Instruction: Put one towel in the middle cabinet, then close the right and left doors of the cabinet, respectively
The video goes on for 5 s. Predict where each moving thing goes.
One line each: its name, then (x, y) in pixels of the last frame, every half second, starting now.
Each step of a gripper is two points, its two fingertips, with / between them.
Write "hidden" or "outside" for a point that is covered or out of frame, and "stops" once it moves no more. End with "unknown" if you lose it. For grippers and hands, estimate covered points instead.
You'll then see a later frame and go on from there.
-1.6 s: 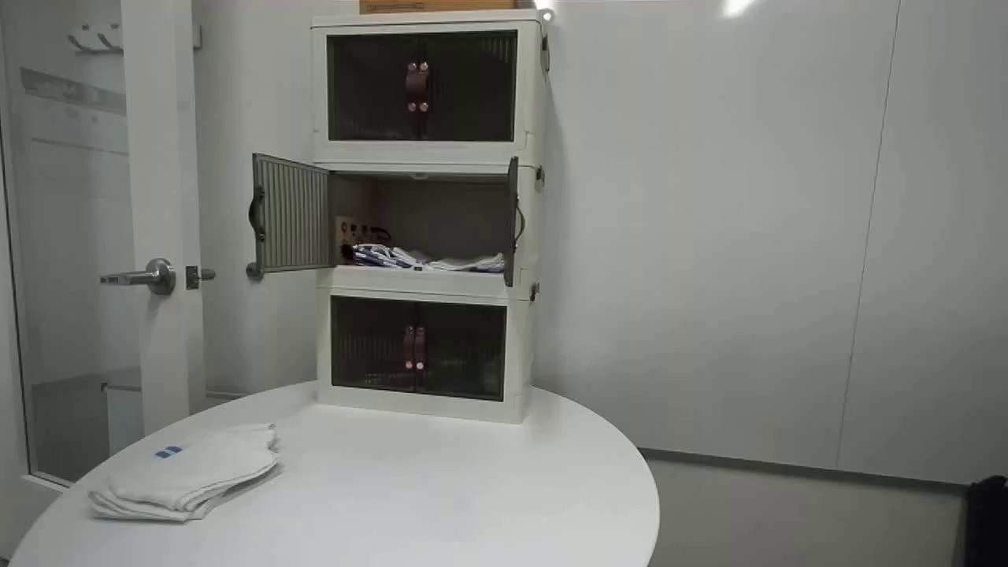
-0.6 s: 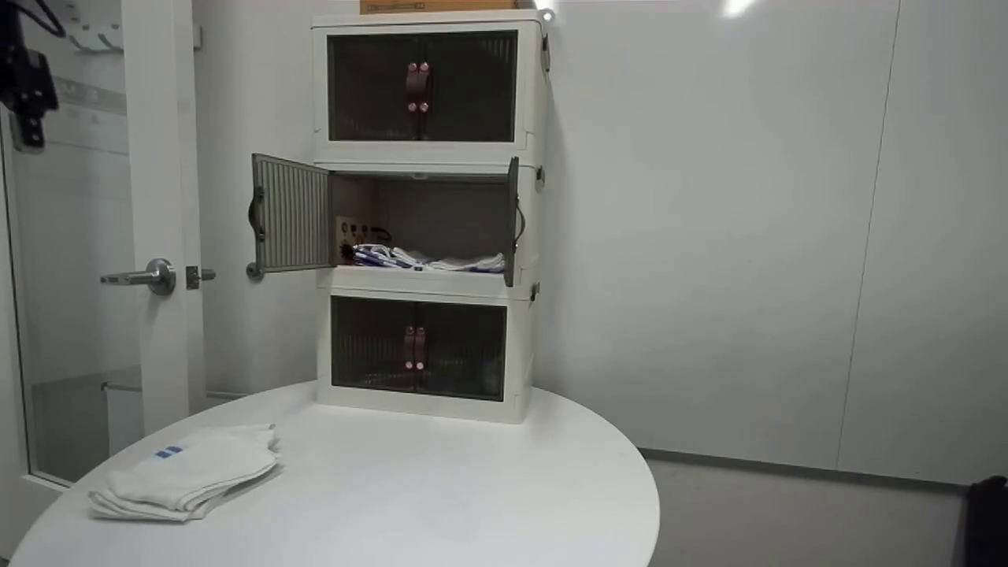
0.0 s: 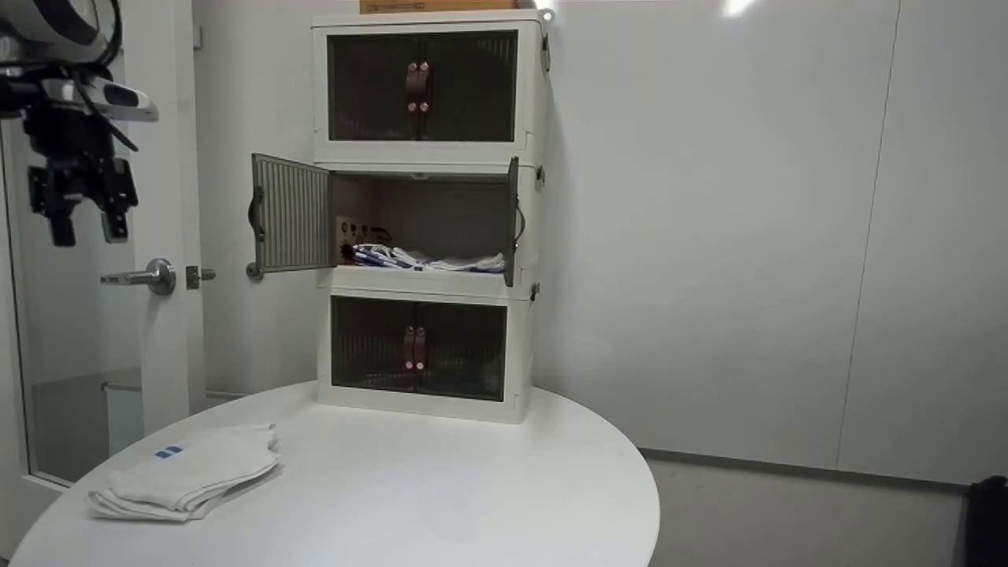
white towel with blue stripes: (189, 466) (189, 466) (189, 466) (189, 466) (189, 466) (189, 466) (189, 466) (191, 463) (195, 450) (193, 403) (200, 350)
gripper: (118, 242)/(69, 247) (157, 291)/(114, 291) (184, 336)/(144, 335) (199, 371)/(160, 370) (200, 402)/(159, 400) (202, 431)/(161, 426) (188, 478)/(150, 472) (182, 470)/(168, 468) (182, 442)/(177, 441) (184, 379)/(179, 378) (188, 324)/(183, 324)

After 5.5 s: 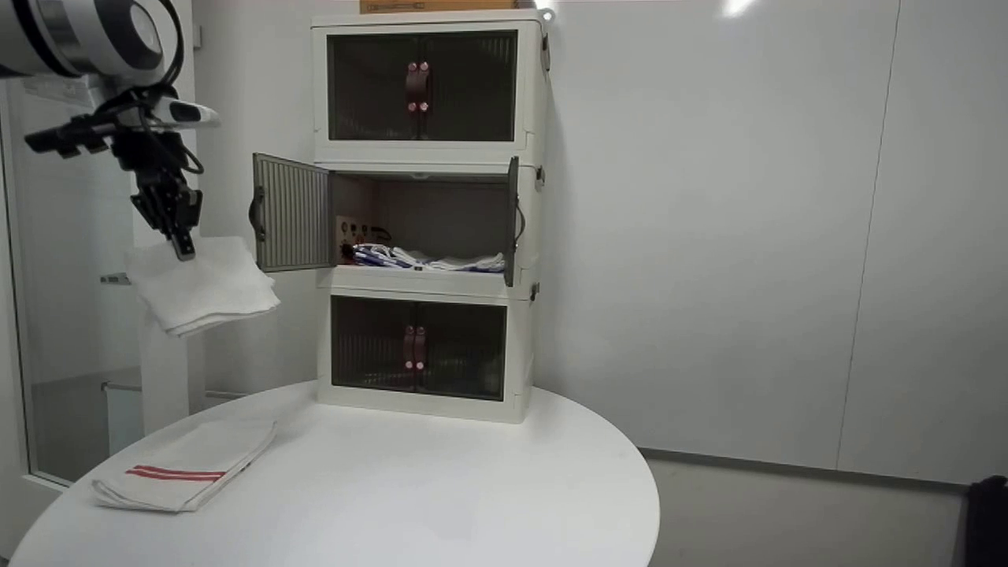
white towel with blue stripes: (202, 285) (209, 244) (217, 213) (225, 183) (229, 156) (220, 137) (235, 136) (275, 161) (273, 160) (228, 124) (252, 91)
dark translucent ribbed cabinet door: (291, 214) (290, 214) (300, 215) (312, 215) stops
gripper: (189, 260)/(185, 260) (194, 217)/(190, 217) (245, 182)/(242, 182) (274, 155)/(270, 155) (211, 126)/(207, 126) (197, 91)/(193, 92) (235, 93)/(230, 94) (265, 128)/(261, 129) (289, 148)/(285, 149) (231, 102)/(225, 101) (238, 40)/(232, 40)

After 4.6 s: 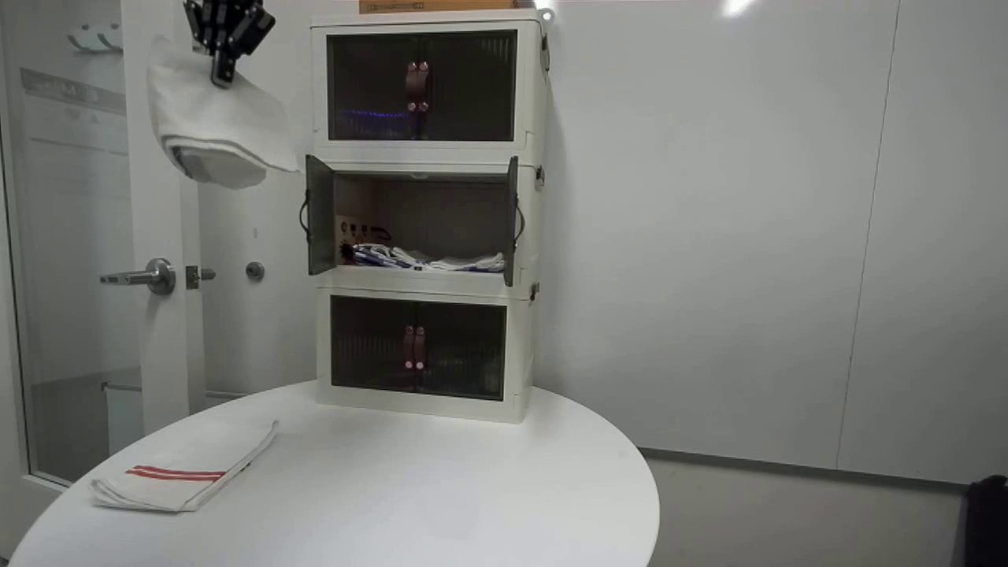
white towel with blue stripes: (219, 117) (260, 84) (301, 83) (342, 128) (378, 164) (401, 177) (420, 189) (420, 201) (419, 213) (422, 221) (433, 216)
gripper: (225, 87)/(219, 87) (247, 30)/(242, 31) (309, 28)/(305, 31) (340, 85)/(336, 87) (373, 134)/(368, 136) (403, 156)/(399, 156) (413, 161)/(409, 162) (413, 161)/(409, 162) (408, 179)/(404, 180) (414, 200)/(411, 200) (422, 196)/(419, 195)

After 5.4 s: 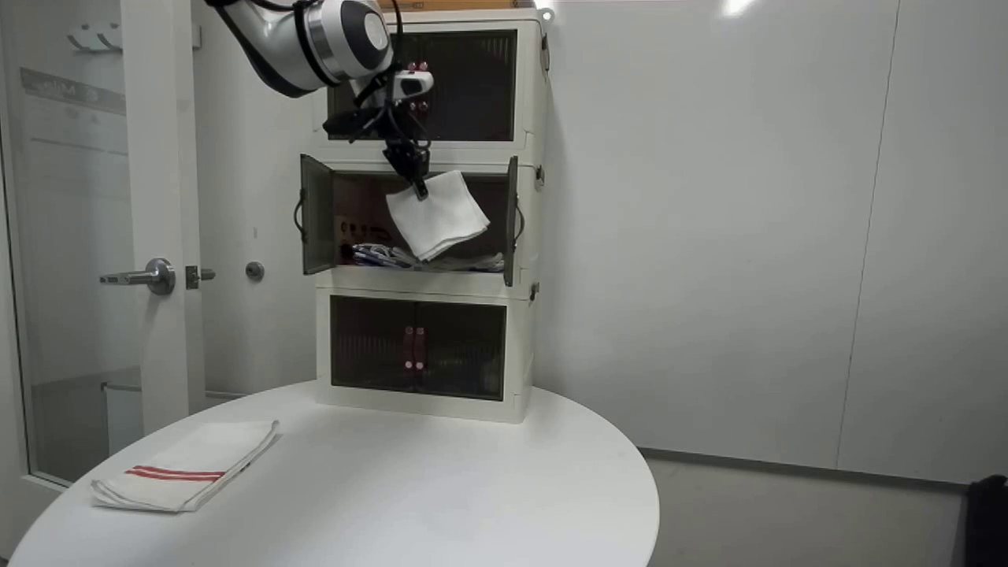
white towel with blue stripes: (438, 216) (447, 224) (449, 232) (452, 232) (449, 240) (445, 250) stops
dark translucent ribbed cabinet door: (317, 216) (318, 216) (318, 216) (315, 216) (317, 216) (320, 216) (317, 216) (301, 215) (290, 214) stops
gripper: (425, 199)/(422, 198) (435, 208)/(432, 207) (436, 217)/(433, 216) (438, 220)/(435, 220) (438, 221)/(435, 221) (440, 221)/(433, 220) (448, 222)/(425, 220) (451, 222)/(421, 220) (453, 223)/(420, 226) (439, 233)/(404, 236) (434, 252)/(399, 253)

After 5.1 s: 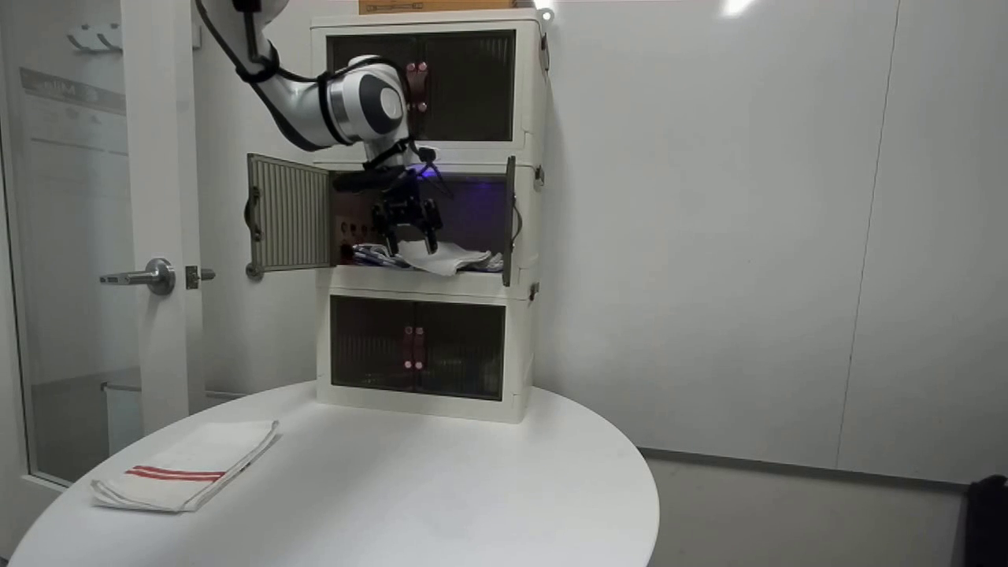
gripper: (434, 255)/(399, 256) (432, 270)/(409, 269) (428, 260)/(425, 260) (446, 242)/(444, 242) (449, 250)/(447, 249) (460, 246)/(444, 244) (460, 220)/(437, 221) (447, 197)/(422, 202) (445, 173)/(417, 183) (468, 145)/(432, 159) (499, 138)/(456, 153)

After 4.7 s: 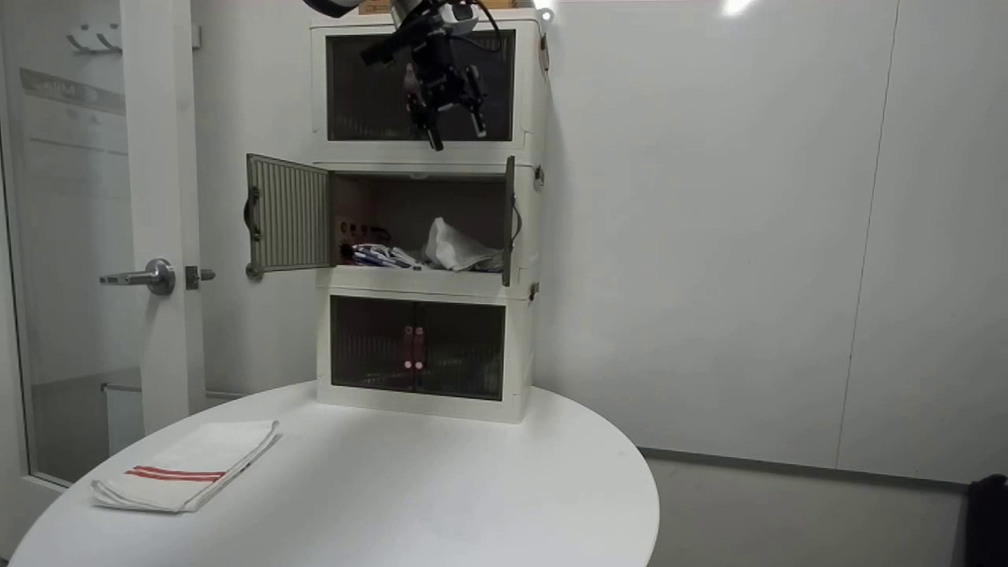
dark translucent ribbed cabinet door: (509, 222) (509, 222) (506, 222) (484, 221) (474, 221) (463, 222) stops
gripper: (484, 137)/(445, 152) (509, 143)/(463, 159) (515, 158)/(467, 174) (490, 176)/(441, 188) (458, 186)/(409, 189) (437, 179)/(390, 180) (423, 190)/(380, 191) (421, 199)/(380, 202) (427, 195)/(388, 199) (432, 191)/(392, 193) (455, 149)/(414, 157)

